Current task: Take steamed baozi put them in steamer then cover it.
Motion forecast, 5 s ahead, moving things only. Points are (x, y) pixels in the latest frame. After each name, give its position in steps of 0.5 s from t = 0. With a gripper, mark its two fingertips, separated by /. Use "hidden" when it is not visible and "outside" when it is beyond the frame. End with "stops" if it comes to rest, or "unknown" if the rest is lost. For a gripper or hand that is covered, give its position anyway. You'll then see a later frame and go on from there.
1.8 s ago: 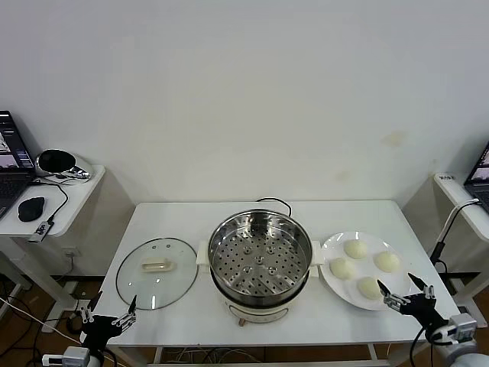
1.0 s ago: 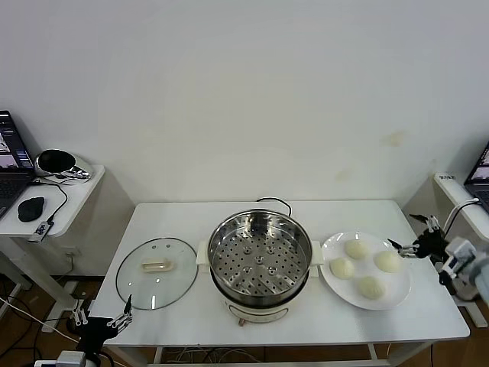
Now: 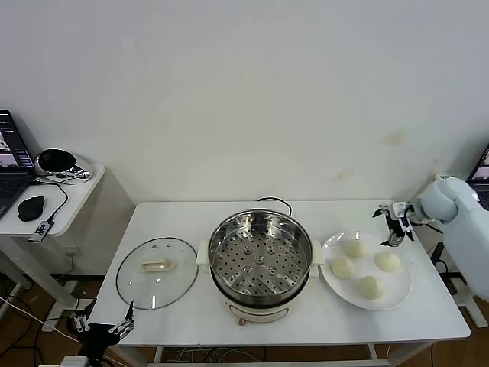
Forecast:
white baozi: (355, 248) (355, 248) (355, 248) (355, 248) (356, 247) (356, 233) (334, 208) (284, 188) (254, 197) (251, 215) (253, 226)
robot's right gripper: (371, 220)/(378, 246) (359, 228)/(365, 253) (358, 233)/(365, 257) (358, 234)/(364, 258) (358, 238)/(362, 255) (360, 222)/(364, 238) (325, 181)/(332, 198) (265, 177)/(282, 190) (245, 198)/(265, 203) (244, 214)/(264, 218) (245, 226)/(264, 229)

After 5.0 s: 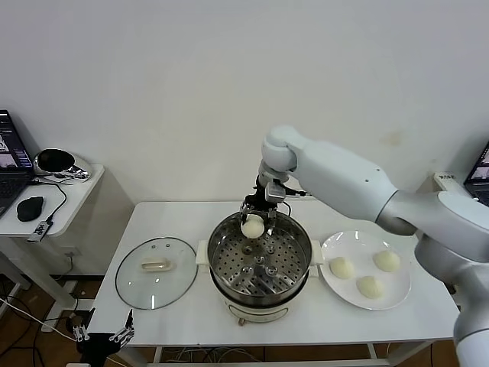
white baozi: (253, 226) (256, 232) (257, 235) stops
white baozi: (342, 268) (342, 268) (342, 268) (342, 268) (342, 268) (342, 268) (342, 268) (342, 268) (342, 268) (341, 263) (339, 253)
robot's left gripper: (97, 305)/(133, 307) (99, 306)/(135, 307) (101, 307)/(136, 308) (101, 306)/(137, 307) (106, 306)/(141, 309) (107, 312)/(143, 314) (106, 316)/(141, 318) (107, 317)/(142, 319) (107, 321)/(142, 323) stops
robot's right gripper: (245, 226)/(264, 229) (249, 231)/(268, 234) (245, 227)/(273, 234) (256, 196)/(279, 217) (318, 194)/(330, 223) (350, 222)/(358, 251) (348, 240)/(354, 267) (344, 249)/(348, 275) (342, 253)/(346, 279) (341, 253)/(345, 279) (343, 257)/(346, 275)

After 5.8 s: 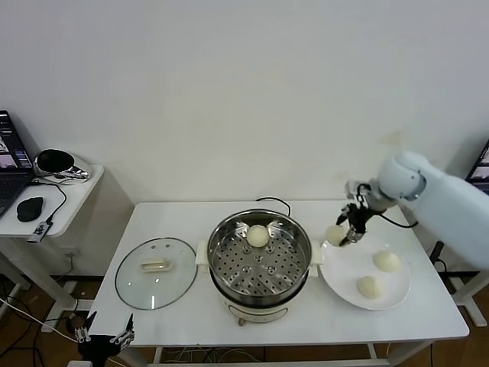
white baozi: (337, 236) (297, 218) (257, 230) (239, 247) (233, 255) (228, 258) stops
robot's left gripper: (98, 308)/(134, 311) (95, 298)/(131, 300) (93, 295)/(130, 297) (97, 295)/(133, 296) (98, 294)/(134, 295) (99, 293)/(135, 295) (102, 295)/(138, 297) (107, 299)/(142, 301) (108, 306)/(143, 309) (109, 310)/(144, 312) (109, 313)/(143, 315)
robot's right gripper: (332, 218)/(334, 237) (289, 207)/(294, 227) (251, 226)/(257, 245) (238, 238)/(243, 256) (229, 244)/(234, 262) (228, 236)/(235, 263) (266, 202)/(274, 230) (333, 213)/(343, 242) (361, 246)/(370, 274) (373, 264)/(382, 292) (371, 271)/(379, 298)

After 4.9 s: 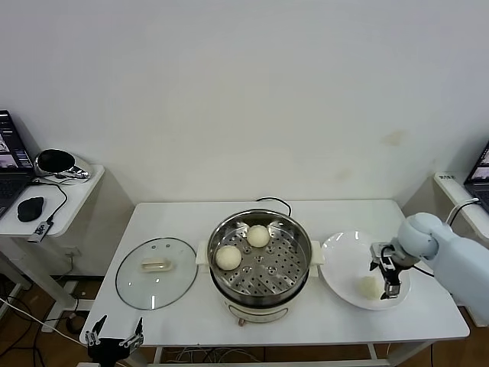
white baozi: (371, 287) (371, 287) (371, 286) (348, 263) (321, 234) (294, 214) (274, 233) (263, 256) (258, 268) (257, 273) (256, 277)
robot's left gripper: (109, 313)/(143, 315) (109, 313)/(143, 315) (110, 313)/(144, 315) (108, 309)/(142, 310) (104, 301)/(139, 302) (100, 299)/(135, 300) (99, 299)/(135, 298) (100, 299)/(136, 298) stops
robot's right gripper: (372, 271)/(380, 298) (369, 273)/(377, 299) (369, 276)/(375, 297) (369, 262)/(374, 279) (323, 214)/(331, 231) (277, 210)/(295, 223) (265, 237)/(286, 239) (251, 261)/(273, 260) (248, 274)/(269, 273) (247, 280)/(269, 279) (239, 260)/(272, 265)

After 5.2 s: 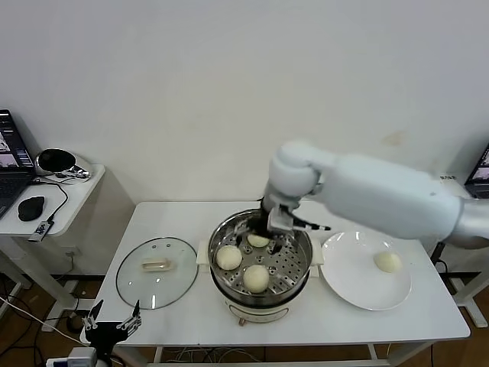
white baozi: (387, 261) (387, 261) (387, 261) (387, 261) (387, 261) (387, 261) (387, 260) (388, 254) (366, 236) (328, 216) (296, 219)
robot's left gripper: (105, 297)/(140, 297) (110, 297)/(144, 298) (109, 302)/(143, 303) (109, 306)/(143, 307) (110, 307)/(144, 308) (110, 309)/(144, 311) (111, 310)/(145, 311) (112, 309)/(145, 310) (111, 302)/(144, 304) (108, 295)/(142, 297) (107, 292)/(141, 293)
robot's right gripper: (243, 239)/(275, 252) (312, 197)/(328, 224) (363, 207)/(371, 234) (376, 229)/(384, 254) (384, 242)/(394, 266) (387, 248)/(396, 272) (384, 247)/(393, 270) (387, 246)/(393, 264) (372, 224)/(377, 243) (325, 203)/(330, 223) (295, 209)/(302, 229)

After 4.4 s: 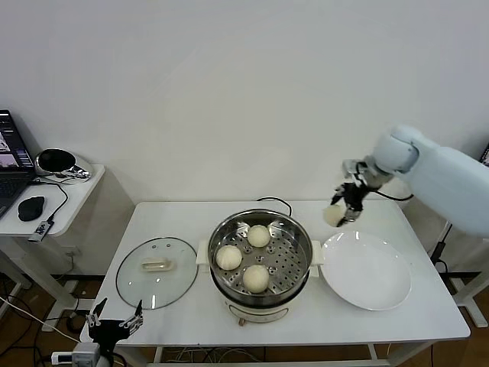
white baozi: (335, 216) (302, 218) (283, 236) (281, 249) stops
robot's left gripper: (109, 296)/(143, 298) (107, 292)/(141, 294) (106, 291)/(141, 293) (108, 292)/(142, 294) (109, 293)/(143, 294) (109, 290)/(144, 291) (115, 280)/(149, 281) (114, 277)/(147, 279) (104, 267)/(138, 276) (112, 258)/(129, 277) (128, 252)/(139, 271)
robot's right gripper: (332, 205)/(338, 225) (300, 207)/(307, 226) (282, 227)/(290, 245) (279, 241)/(287, 259) (279, 237)/(288, 260) (288, 215)/(296, 241) (295, 166)/(289, 195) (343, 157)/(319, 176) (394, 220)/(366, 224) (406, 247)/(377, 245) (410, 258)/(381, 255)

